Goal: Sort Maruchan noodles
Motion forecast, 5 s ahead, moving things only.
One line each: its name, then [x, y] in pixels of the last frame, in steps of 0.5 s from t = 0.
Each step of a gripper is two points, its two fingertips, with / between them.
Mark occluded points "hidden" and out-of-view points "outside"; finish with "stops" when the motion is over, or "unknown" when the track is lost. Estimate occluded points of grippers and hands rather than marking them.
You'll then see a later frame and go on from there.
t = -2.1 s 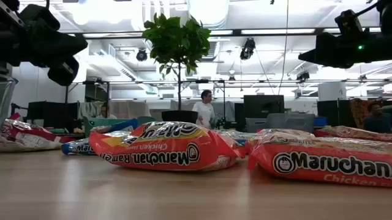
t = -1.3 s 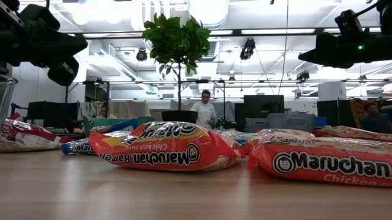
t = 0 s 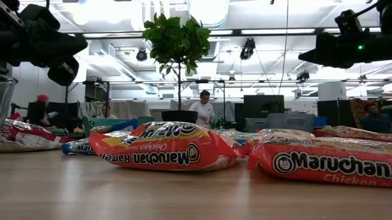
robot's left gripper: [86, 45]/[86, 45] [87, 44]/[87, 44] [87, 6]/[87, 6] [99, 0]/[99, 0] outside outside [210, 51]/[210, 51] [216, 95]/[216, 95] [218, 127]/[218, 127] [211, 148]/[211, 148] [209, 151]/[209, 151]
robot's right gripper: [296, 65]/[296, 65] [296, 64]/[296, 64] [296, 64]/[296, 64] [300, 45]/[300, 45] [285, 40]/[285, 40] [282, 66]/[282, 66] [291, 82]/[291, 82] [270, 71]/[271, 76] [257, 68]/[262, 77] [273, 98]/[285, 112] [264, 125]/[281, 138]

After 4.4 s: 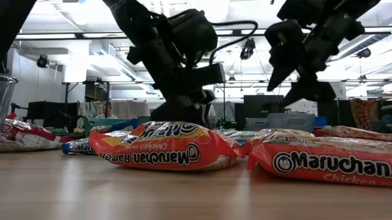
blue Maruchan noodle packet: [241, 139] [242, 137] [243, 134] [242, 128] [228, 81] [185, 47] [111, 44] [57, 45] [32, 56] [7, 67] [2, 70]
robot's left gripper: [213, 145]/[213, 145] [209, 150]/[209, 150] [209, 151]/[209, 151] [200, 145]/[200, 145] [183, 67]/[183, 67] outside outside outside outside outside [131, 7]/[131, 7]
robot's right gripper: [271, 92]/[282, 105] [266, 121]/[284, 134] [242, 130]/[256, 143] [242, 120]/[243, 121] [236, 72]/[236, 72] [198, 44]/[198, 44] [130, 37]/[130, 37] [79, 36]/[79, 37] [35, 44]/[39, 47] [33, 43]/[44, 49] [132, 39]/[131, 43]

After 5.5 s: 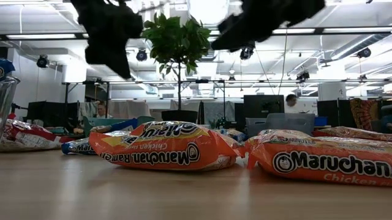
blue Maruchan noodle packet: [116, 130] [116, 130] [116, 130] [116, 130] [116, 130] [116, 131] [118, 125] [127, 108] [135, 112] stops
robot's left gripper: [129, 81]/[129, 81] [127, 110]/[127, 110] [128, 114]/[131, 115] [126, 112]/[135, 117] [126, 117]/[135, 123] [124, 127]/[131, 135] [127, 124]/[127, 125] [135, 68]/[135, 68] [152, 15]/[152, 15] [131, 58]/[128, 55] [126, 90]/[113, 97]
robot's right gripper: [221, 44]/[217, 47] [249, 12]/[245, 15] [260, 6]/[255, 9] [255, 18]/[251, 20] stops

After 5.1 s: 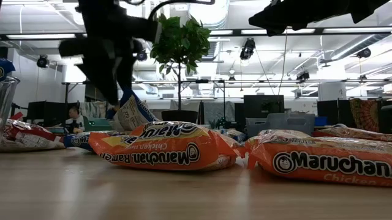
blue Maruchan noodle packet: [134, 114] [134, 114] [135, 114] [141, 60] [130, 9] hidden hidden hidden hidden hidden hidden
robot's left gripper: [128, 96]/[117, 105] [132, 115]/[126, 128] [130, 120]/[130, 121] [142, 40]/[142, 40] outside outside outside outside outside outside outside

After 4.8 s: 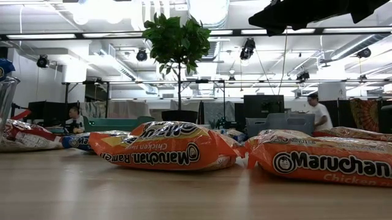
robot's left gripper: outside outside outside [140, 25]/[139, 25] [154, 56]/[154, 56] [160, 70]/[160, 70] [159, 72]/[159, 72] [152, 75]/[152, 75] [152, 76]/[152, 76] [158, 78]/[158, 78] [176, 94]/[176, 94]
robot's right gripper: [254, 19]/[251, 22] [254, 20]/[251, 22] [254, 20]/[251, 22] [250, 25]/[250, 26] [252, 63]/[252, 63] [226, 89]/[226, 89] [194, 103]/[194, 103] [178, 113]/[178, 113] [181, 132]/[181, 132] [205, 139]/[205, 139] [239, 109]/[239, 109]

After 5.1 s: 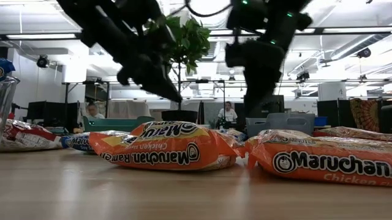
red-orange Maruchan noodle packet: [207, 139] [208, 139] [210, 137] [212, 136] [212, 136] [211, 136] [208, 133] [204, 129] [208, 118] [244, 77] [271, 87]
robot's left gripper: [180, 101]/[180, 101] [181, 134]/[181, 134] [172, 142]/[172, 142] [169, 144]/[168, 144] [169, 144]/[169, 144] [169, 144]/[169, 144] [170, 144]/[170, 144] [172, 143]/[172, 144] [167, 129]/[167, 129] [168, 88]/[168, 88] [163, 94]/[163, 94]
robot's right gripper: [248, 112]/[248, 112] [257, 121]/[257, 121] [247, 116]/[256, 124] [238, 109]/[254, 123] [235, 107]/[251, 121] [227, 109]/[245, 123] [199, 120]/[216, 138] [186, 124]/[196, 133] [198, 115]/[198, 115] [241, 71]/[241, 71] [269, 85]/[269, 85]

